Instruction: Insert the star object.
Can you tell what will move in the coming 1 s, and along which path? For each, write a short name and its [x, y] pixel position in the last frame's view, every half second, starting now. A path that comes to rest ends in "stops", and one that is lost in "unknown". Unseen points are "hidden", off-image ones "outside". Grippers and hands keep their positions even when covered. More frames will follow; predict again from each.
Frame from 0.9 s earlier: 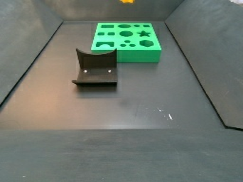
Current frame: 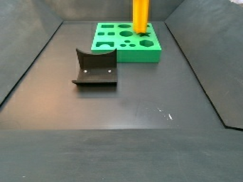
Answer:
yellow star peg: [140, 16] [147, 17] [144, 17]

